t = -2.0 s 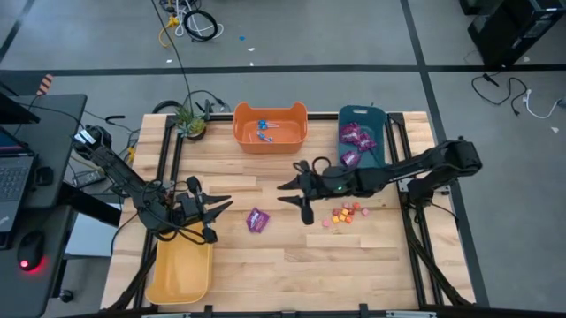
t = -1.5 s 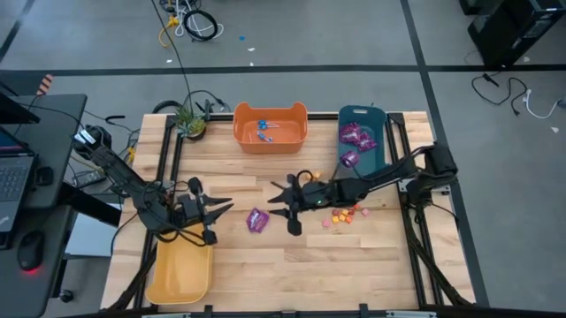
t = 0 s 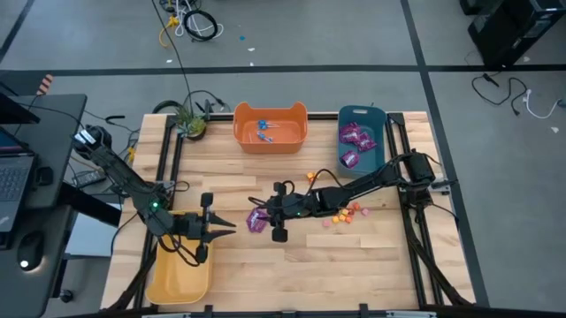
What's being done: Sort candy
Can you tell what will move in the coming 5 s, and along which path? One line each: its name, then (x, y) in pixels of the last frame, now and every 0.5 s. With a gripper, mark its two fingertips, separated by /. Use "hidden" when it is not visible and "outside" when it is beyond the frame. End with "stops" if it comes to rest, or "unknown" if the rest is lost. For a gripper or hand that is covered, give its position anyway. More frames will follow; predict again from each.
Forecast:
purple candy packet: (257, 220) (257, 220) (258, 220) (259, 220) (263, 216) (278, 189) (297, 167) (320, 151) (343, 135) (348, 133) (348, 134)
robot's right gripper: (257, 219)/(257, 210) (256, 223)/(257, 215) (259, 224)/(260, 216) (262, 221)/(262, 217) (263, 221)/(263, 221) (272, 200)/(272, 200) (304, 158)/(304, 158) (337, 125)/(337, 125) (354, 132)/(354, 132) stops

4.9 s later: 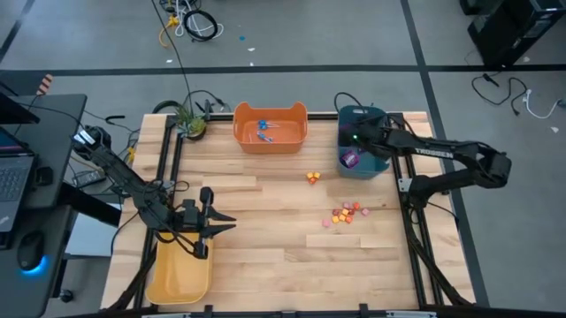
robot's left gripper: (235, 220)/(235, 225) (235, 220)/(235, 225) (241, 217)/(241, 222) (246, 212)/(245, 216) (245, 212)/(245, 216) (245, 212)/(245, 216) (245, 212)/(245, 216) (245, 212)/(245, 216) (245, 211)/(245, 215) (245, 211)/(245, 215) (249, 189)/(250, 193)
robot's right gripper: (357, 133)/(357, 133) (347, 137)/(347, 137) (345, 139)/(345, 139) (348, 137)/(348, 137) (348, 138)/(348, 138) (349, 137)/(349, 137) (347, 136)/(349, 137) (343, 133)/(349, 134) (345, 132)/(352, 133) (344, 120)/(351, 118) (316, 148)/(319, 141)

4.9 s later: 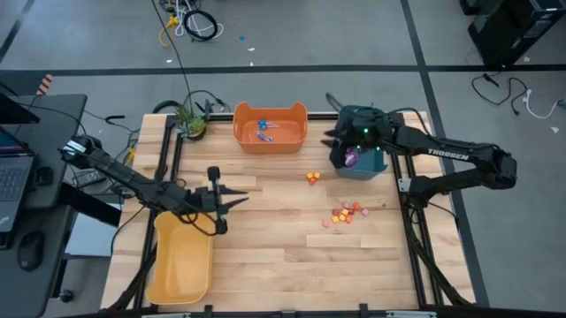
orange square candy: (312, 181) (312, 181) hidden hidden hidden hidden hidden hidden (272, 179) (264, 182) (244, 191)
robot's left gripper: (248, 193)/(248, 198) (255, 184)/(256, 188) (253, 177)/(254, 181) (253, 177)/(254, 181) (253, 178)/(254, 182) (253, 177)/(254, 182) (253, 176)/(254, 180) (245, 165)/(247, 169) (230, 160)/(231, 165) (214, 149)/(215, 154) (198, 140)/(199, 144)
robot's right gripper: (321, 142)/(324, 135) (311, 175)/(312, 167) (314, 183)/(315, 175) (312, 187)/(312, 180) (311, 186)/(311, 181) (311, 185)/(311, 182) (309, 184)/(309, 181) (284, 184)/(284, 181) (273, 181)/(273, 178) (265, 184)/(265, 181) (243, 192)/(243, 190)

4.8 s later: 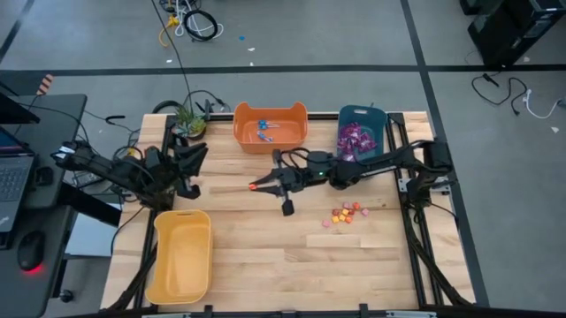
orange square candy: (252, 186) (233, 197) (213, 204) (206, 211) (206, 215) (206, 215) (204, 216) (202, 223) (202, 225) stops
robot's left gripper: (205, 144)/(206, 148) (192, 136)/(192, 140) (187, 133)/(188, 136) (187, 132)/(187, 136) (188, 133)/(189, 137) (188, 133)/(189, 137) (188, 133)/(189, 137) (188, 133)/(188, 137) (180, 128)/(180, 131) (175, 125)/(176, 129) (160, 118)/(160, 121)
robot's right gripper: (252, 189)/(251, 186) (233, 199)/(232, 197) (212, 205)/(211, 203) (205, 216)/(204, 213) (205, 218)/(205, 216) (205, 221)/(205, 219) (202, 217)/(202, 215) (201, 225)/(201, 223) (198, 225)/(198, 224) (200, 229)/(200, 228) (204, 230)/(203, 228)

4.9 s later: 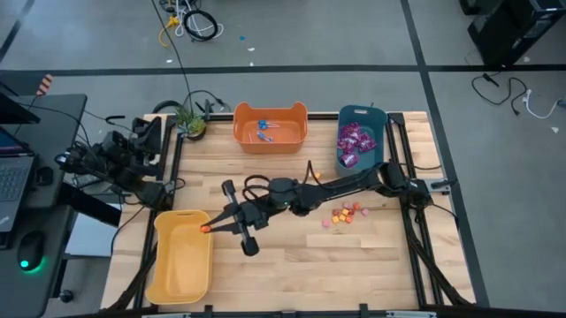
orange square candy: (205, 229) (190, 229) (185, 231) (188, 230) (191, 226) (197, 234) (205, 249) stops
robot's left gripper: (161, 118)/(161, 121) (162, 119)/(163, 122) (161, 118)/(162, 122) (164, 120)/(165, 124) (167, 122)/(168, 125) (169, 123)/(170, 126) (171, 124)/(172, 128) (190, 147)/(191, 151) (197, 154)/(198, 159) (199, 156)/(200, 161) (196, 153)/(196, 158)
robot's right gripper: (205, 230)/(204, 228) (190, 232)/(190, 230) (185, 235)/(185, 233) (186, 233)/(186, 232) (189, 226)/(189, 225) (189, 226)/(189, 221) (187, 228)/(187, 221) (209, 234)/(207, 227) (259, 209)/(258, 202) (273, 199)/(272, 192) (289, 193)/(287, 186)

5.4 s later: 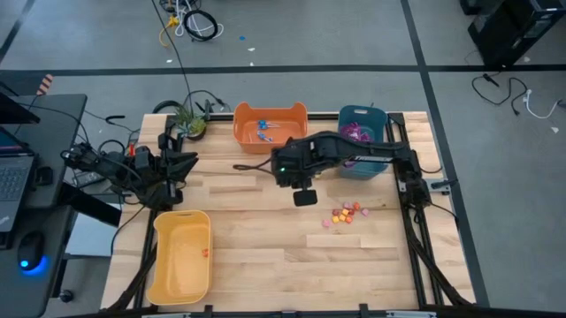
pink square candy: (325, 223) (325, 223) (325, 223) hidden hidden hidden hidden hidden hidden hidden (284, 216)
robot's right gripper: (294, 183)/(292, 176) (304, 188)/(303, 181) (313, 196)/(314, 191) (323, 222)/(323, 216) (324, 225)/(324, 216) (323, 232)/(324, 221) (324, 232)/(325, 222) (325, 231)/(325, 225) (325, 230)/(325, 225) (302, 228)/(303, 223) (275, 214)/(275, 209)

